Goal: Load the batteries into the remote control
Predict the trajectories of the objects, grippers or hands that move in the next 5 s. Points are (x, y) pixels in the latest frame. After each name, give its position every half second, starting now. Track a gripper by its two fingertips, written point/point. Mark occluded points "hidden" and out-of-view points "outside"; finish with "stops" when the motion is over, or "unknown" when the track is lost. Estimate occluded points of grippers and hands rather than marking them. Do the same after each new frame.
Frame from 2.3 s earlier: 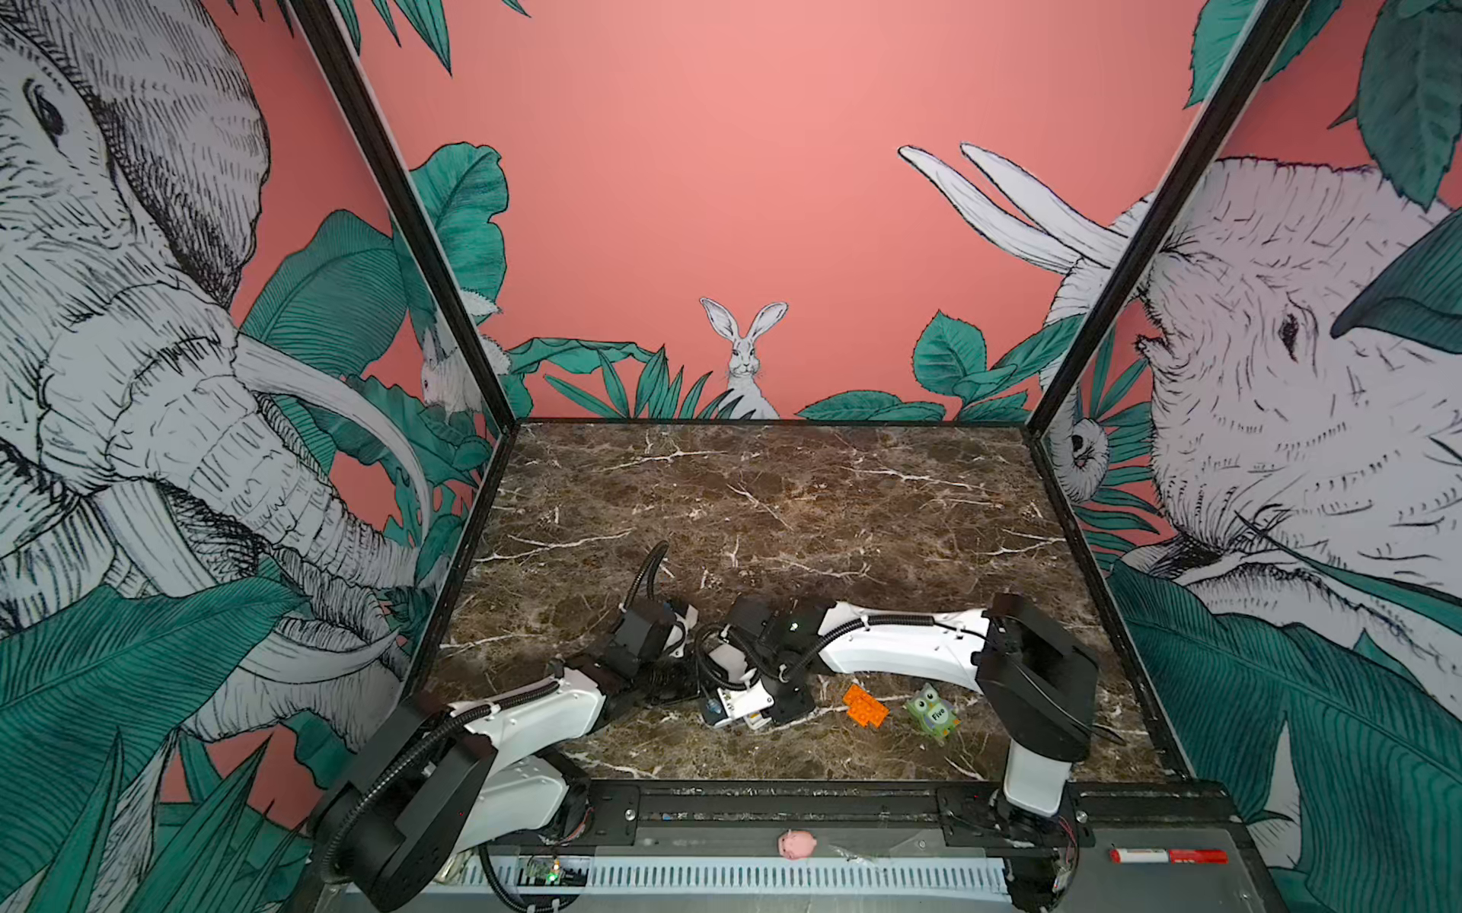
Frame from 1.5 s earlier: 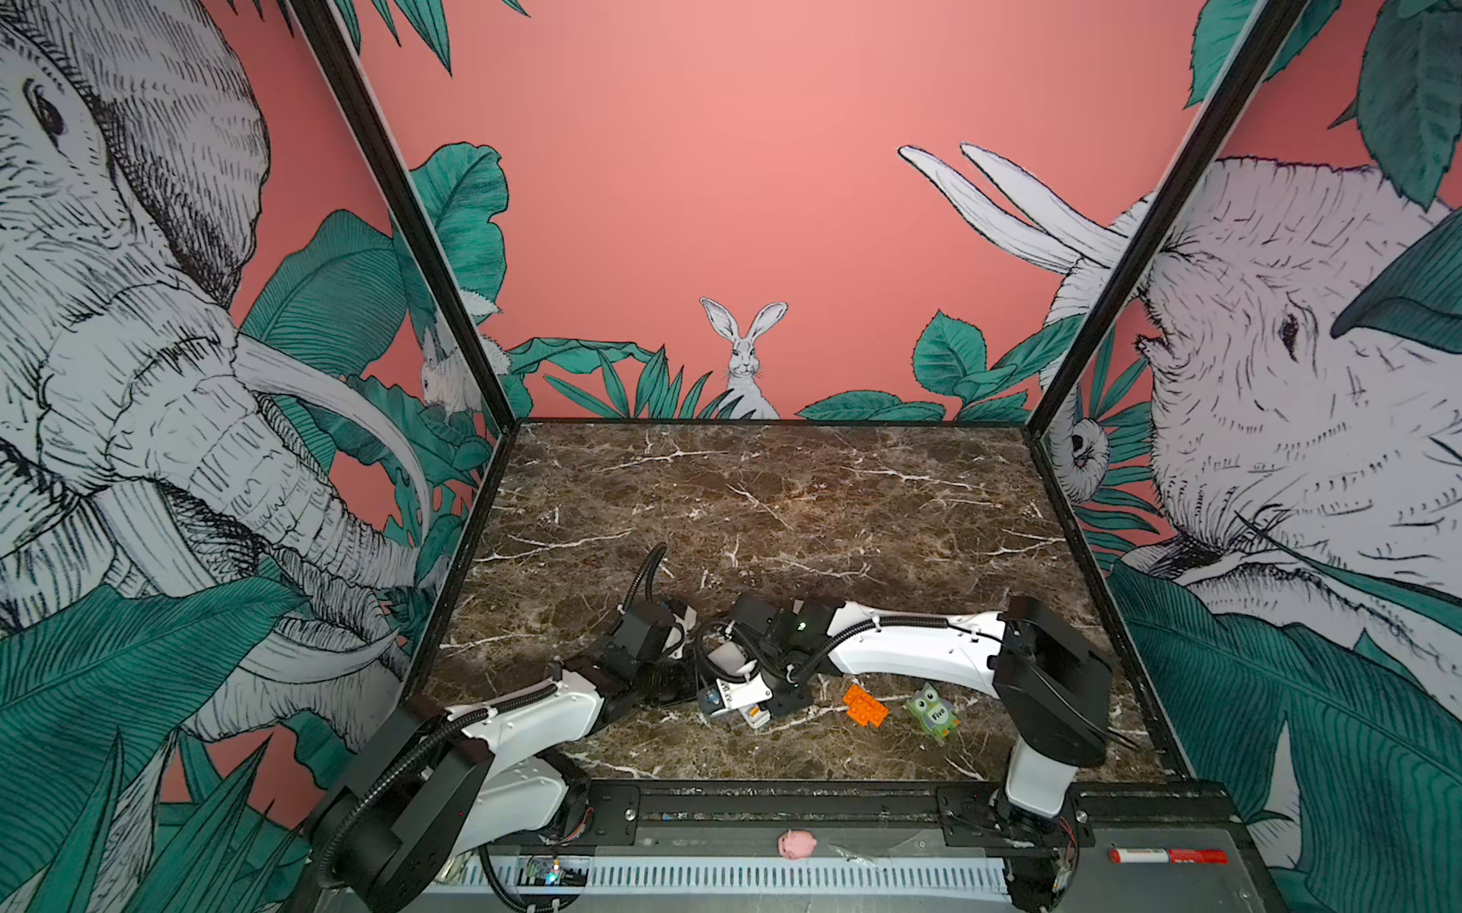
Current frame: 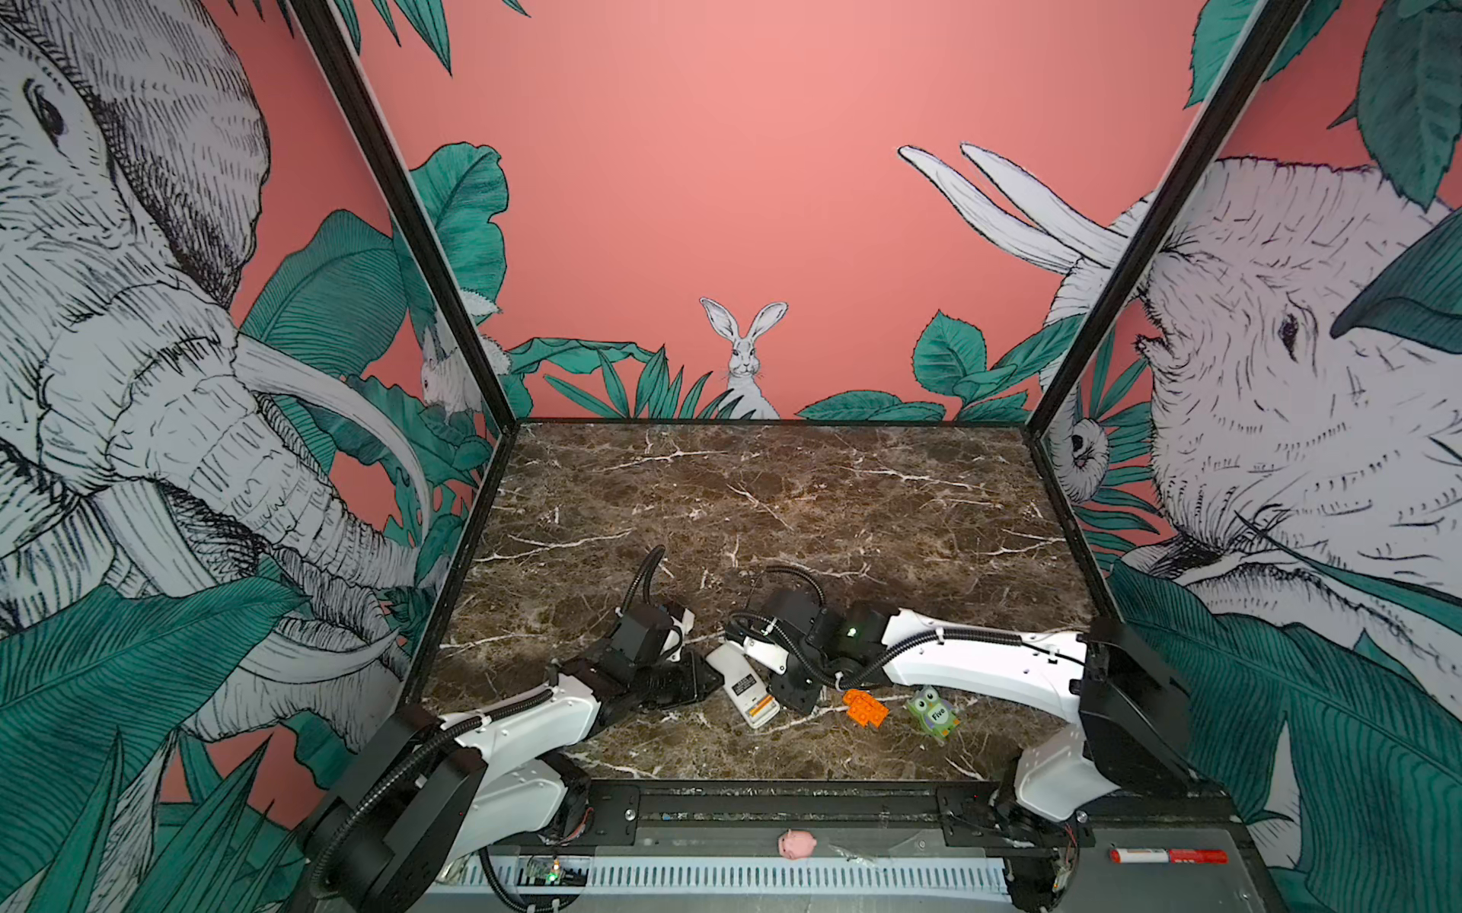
left gripper: (717, 687)/(722, 669) (717, 687)/(722, 669) (717, 687)/(722, 669) (717, 687)/(722, 669) (717, 687)/(722, 669) (717, 687)/(722, 669) (716, 693)/(721, 676) (721, 704)/(725, 688) (729, 715)/(733, 699) stops
right gripper: (797, 714)/(786, 705) (795, 717)/(782, 708) (793, 721)/(778, 710) (790, 724)/(774, 712) (787, 724)/(771, 712) (786, 724)/(770, 712) (784, 724)/(767, 712) (779, 726)/(760, 714) stops

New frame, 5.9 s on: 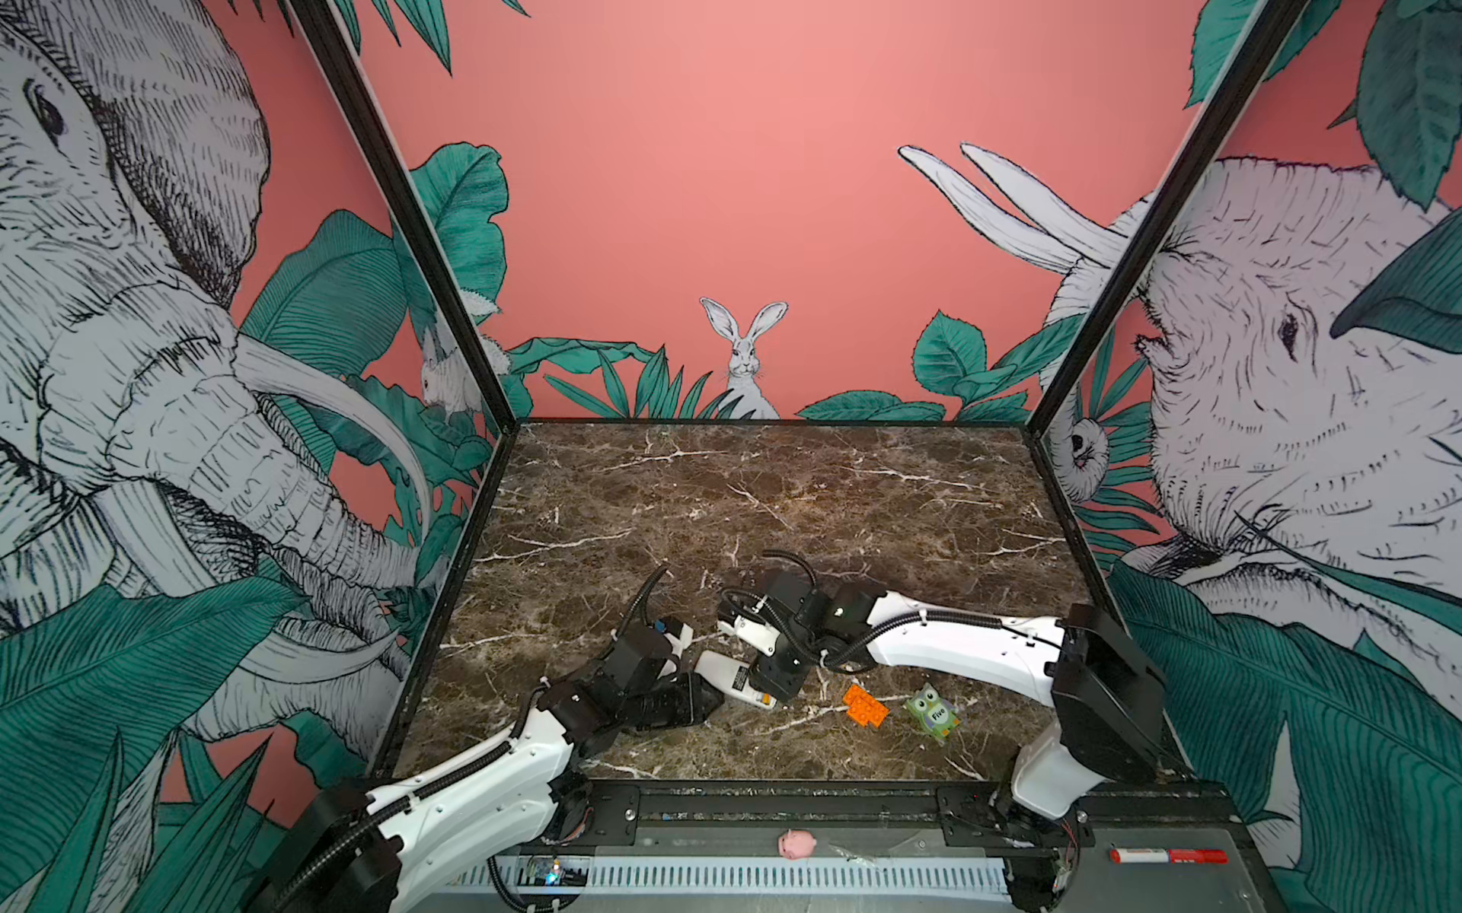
white remote control: (736, 680) (738, 678) (738, 678) (736, 674) (736, 673) (736, 671) (736, 682) (732, 675) (736, 668) (736, 660) (737, 637)
left gripper: (717, 708)/(722, 692) (710, 694)/(717, 676) (706, 682)/(715, 664) (704, 679)/(713, 660) (705, 675)/(714, 657) (708, 674)/(717, 655) (708, 664)/(717, 646) (712, 663)/(721, 645) (717, 666)/(724, 648) (718, 658)/(725, 639) (721, 636)/(730, 617)

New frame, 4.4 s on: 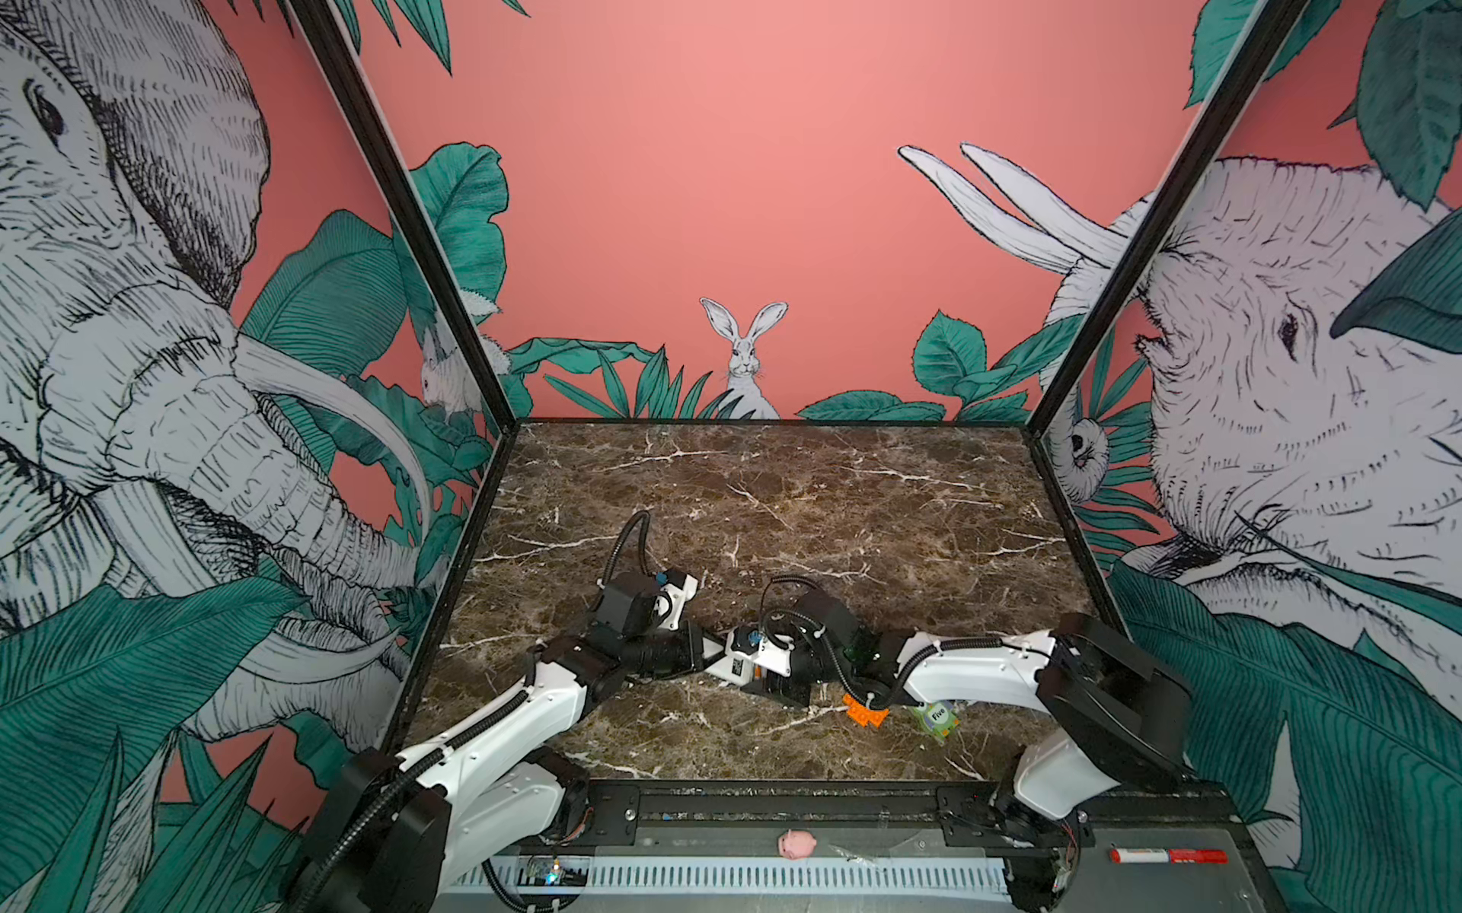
white remote control: (736, 666) (737, 642) (732, 633) hidden hidden hidden (694, 625) (694, 630) (699, 646) stops
small orange battery: hidden hidden (756, 637) hidden (779, 673) hidden hidden hidden hidden hidden hidden
left gripper: (717, 664)/(724, 646) (719, 639)/(728, 621) (740, 649)/(749, 627) (750, 661)/(762, 639) (755, 676)/(770, 655) (721, 673)/(734, 650) (706, 669)/(718, 631) (701, 672)/(716, 627) (697, 687)/(718, 641) stops
right gripper: (783, 701)/(768, 685) (791, 714)/(766, 692) (816, 697)/(789, 668) (826, 683)/(800, 655) (830, 675)/(805, 648) (823, 708)/(800, 688) (813, 733)/(797, 716) (804, 739)/(792, 721) stops

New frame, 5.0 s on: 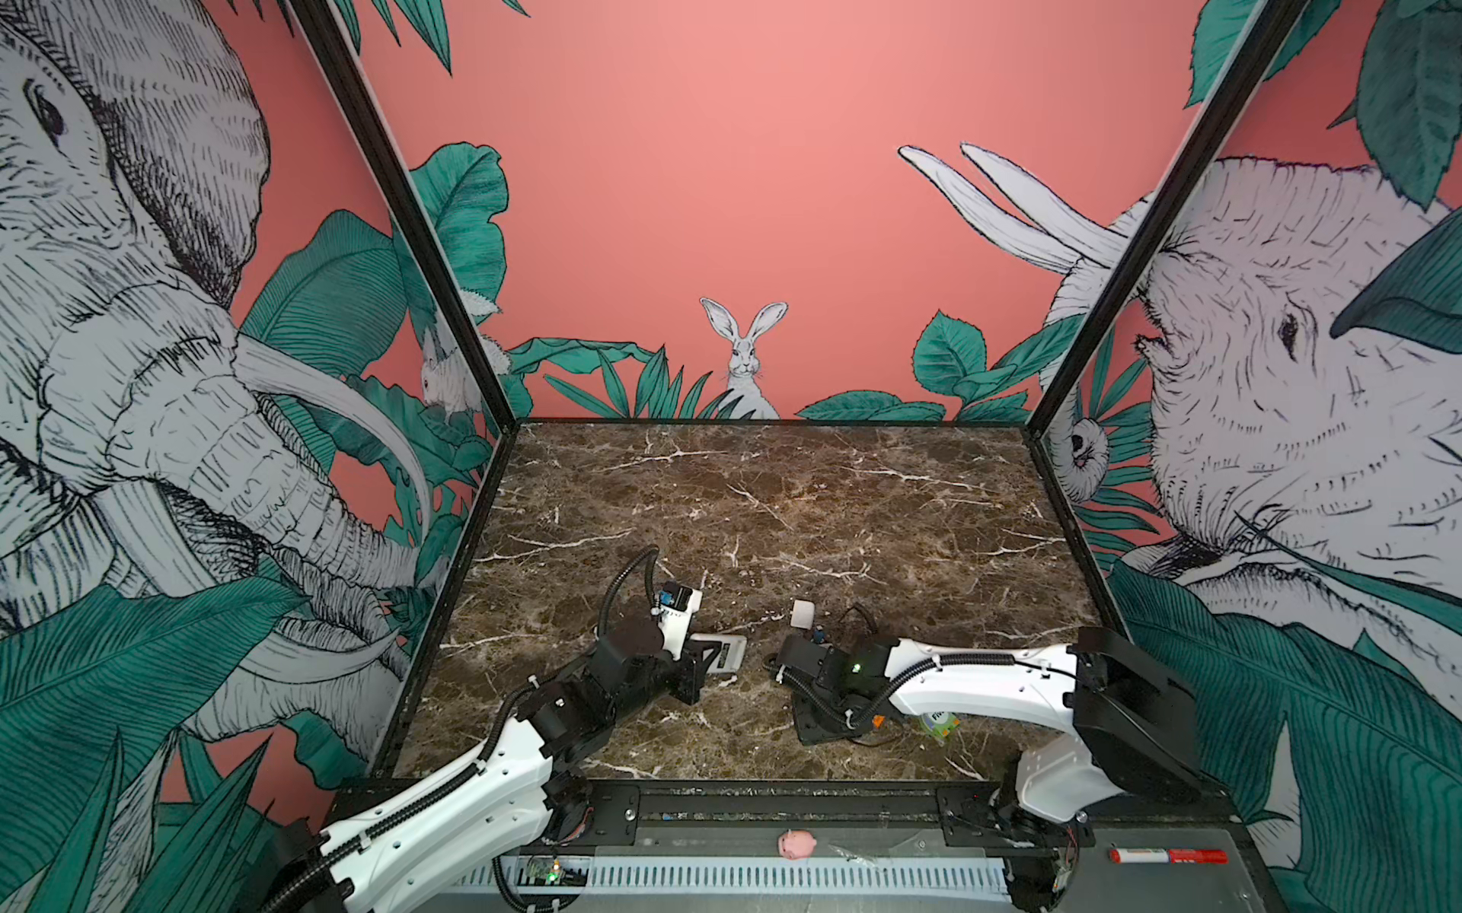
white remote control: (706, 651) (708, 655) (717, 676) (729, 678) (732, 679) (734, 686) (735, 696) stops
left gripper: (694, 696)/(720, 646) (694, 698)/(720, 651) (694, 714)/(726, 669) (706, 705)/(736, 669) (709, 703)/(738, 670) (707, 709)/(732, 676) (697, 722)/(717, 686) (689, 727)/(706, 693) stops
right gripper: (806, 744)/(800, 728) (804, 746)/(797, 730) (809, 749)/(802, 733) (824, 737)/(815, 723) (828, 730)/(819, 717) stops

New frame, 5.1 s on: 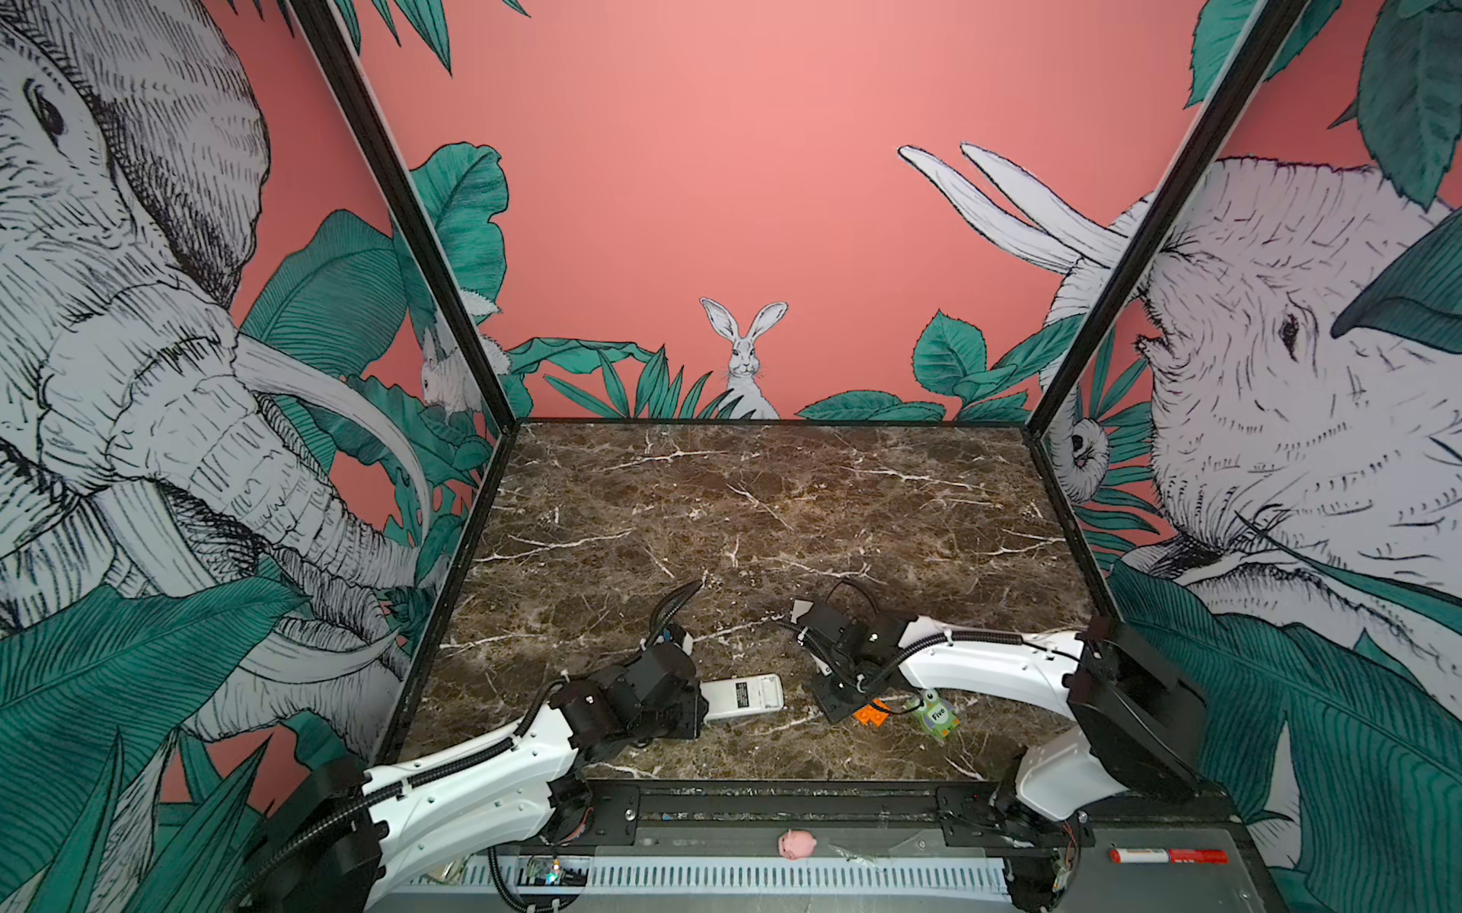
right gripper: (831, 724)/(822, 712) (821, 716)/(811, 705) (814, 710)/(806, 699) (810, 706)/(803, 695) (803, 698)/(795, 686) (793, 685)/(783, 673) (785, 691)/(776, 680) (777, 697)/(768, 687) stops

